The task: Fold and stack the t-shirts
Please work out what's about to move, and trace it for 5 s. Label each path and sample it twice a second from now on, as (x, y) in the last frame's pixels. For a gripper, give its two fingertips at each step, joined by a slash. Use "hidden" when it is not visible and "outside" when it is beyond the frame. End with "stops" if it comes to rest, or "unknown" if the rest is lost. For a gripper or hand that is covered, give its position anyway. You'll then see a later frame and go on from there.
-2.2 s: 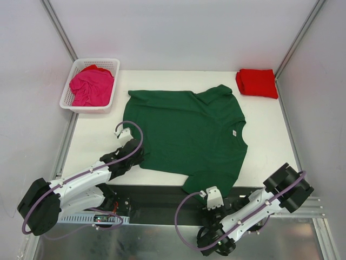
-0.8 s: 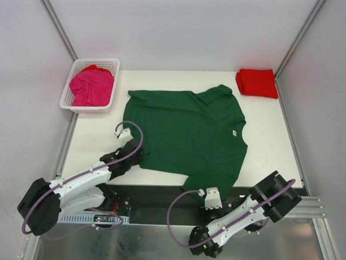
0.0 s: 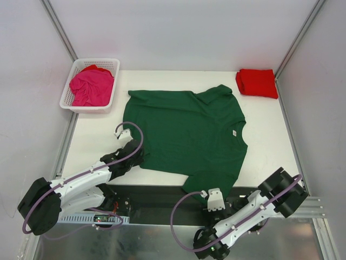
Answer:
left gripper: (144, 157)/(142, 159) (144, 157)/(142, 159) (144, 157)/(142, 159) (144, 157)/(142, 159) (144, 157)/(142, 159) (144, 157)/(142, 159) (144, 157)/(142, 159) (143, 157)/(142, 159) (142, 158)/(140, 160) (138, 154)/(136, 156) (131, 148)/(130, 150)
right gripper: (210, 202)/(221, 201) (214, 201)/(223, 200) (212, 201)/(221, 200) (212, 201)/(219, 200) (212, 201)/(217, 200) (212, 201)/(215, 200) (212, 200)/(215, 200) (212, 199)/(214, 199) (209, 194)/(212, 193) (210, 184)/(212, 184) (218, 173)/(220, 173)

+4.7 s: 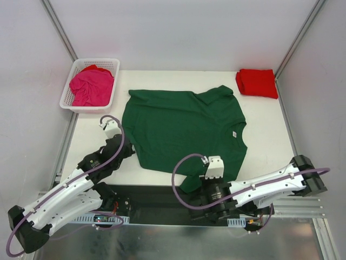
left gripper: (135, 150)/(134, 152) (128, 146)/(127, 148) (125, 144)/(124, 146) (122, 142)/(121, 144) stops
right gripper: (212, 178)/(214, 178) (223, 167)/(225, 167) (225, 166)/(227, 166) (226, 164)/(229, 165) (226, 163)/(228, 164) (221, 163)/(223, 165) (221, 164)/(223, 166) (222, 165)/(224, 166) (224, 165)/(226, 166) (224, 165)/(226, 166) (230, 161)/(231, 162)

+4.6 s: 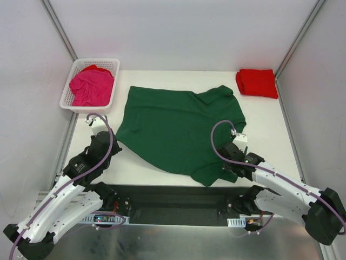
green t-shirt: (188, 132) (187, 129) (186, 127) (187, 125) (187, 124) (187, 122) stops
left gripper: (119, 142)/(118, 145) (119, 142)/(118, 145) (119, 142)/(118, 145) (122, 144)/(121, 147) (124, 145)/(123, 147) (123, 139)/(121, 141) (121, 132)/(119, 134) (120, 126)/(118, 127) (122, 125)/(120, 126) (123, 125)/(121, 126) (125, 125)/(123, 126)
right gripper: (224, 165)/(226, 166) (232, 159)/(233, 161) (239, 155)/(240, 156) (241, 149)/(243, 150) (242, 143)/(244, 144) (242, 139)/(244, 139) (239, 133)/(241, 134) (239, 130)/(241, 131) (237, 128)/(239, 129) (235, 126)/(237, 126) (232, 124)/(234, 124)

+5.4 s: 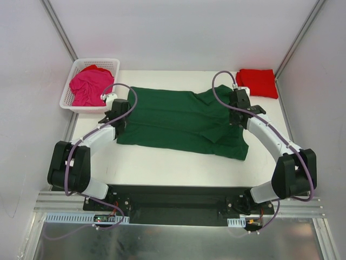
left gripper: (126, 122)/(124, 122) (130, 123)/(125, 123) (137, 126)/(127, 125) (145, 130)/(136, 131) (154, 135)/(145, 136) (155, 137)/(147, 138) (154, 137)/(148, 138) (153, 139)/(149, 139) (151, 141)/(149, 142) (151, 146)/(149, 147) (150, 147)/(148, 149)
right gripper: (231, 123)/(234, 123) (228, 124)/(235, 125) (225, 128)/(235, 130) (220, 138)/(230, 139) (215, 148)/(225, 148) (212, 147)/(222, 148) (210, 145)/(218, 145) (209, 145)/(214, 145) (210, 150)/(213, 150) (210, 156)/(213, 156) (210, 156)/(212, 156)

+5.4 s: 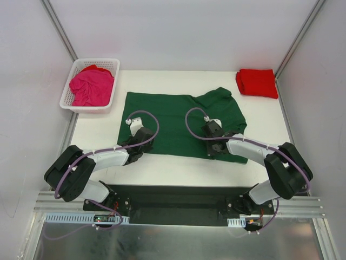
green t-shirt: (185, 125) (185, 126) (184, 128) (185, 133) (186, 141) (186, 144) (183, 146) stops
left gripper: (150, 147)/(148, 149) (151, 148)/(149, 149) (153, 151)/(151, 153) (154, 157)/(153, 159) (152, 163)/(151, 165) (148, 167)/(146, 169) (149, 170)/(143, 172) (158, 166)/(149, 167) (186, 167)/(176, 166) (205, 173)/(195, 170) (213, 175)/(205, 169)
right gripper: (209, 155)/(212, 155) (207, 156)/(210, 156) (205, 159)/(207, 160) (206, 166)/(208, 167) (210, 171)/(213, 172) (211, 169)/(215, 170) (208, 168)/(216, 170) (209, 168)/(219, 170) (220, 160)/(230, 163) (236, 156)/(244, 161) (241, 157)/(249, 162)

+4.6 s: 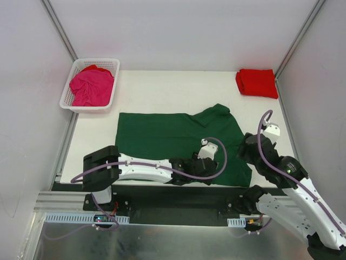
left gripper: (207, 174)/(198, 171) (213, 175)/(206, 168) (215, 170)/(208, 162) (216, 168)/(210, 160) (217, 167)/(210, 159) (216, 164)/(210, 156) (217, 162)/(211, 155) (215, 159)/(212, 156) (212, 159)/(211, 157) (212, 158)/(211, 156) (212, 154)/(211, 152)

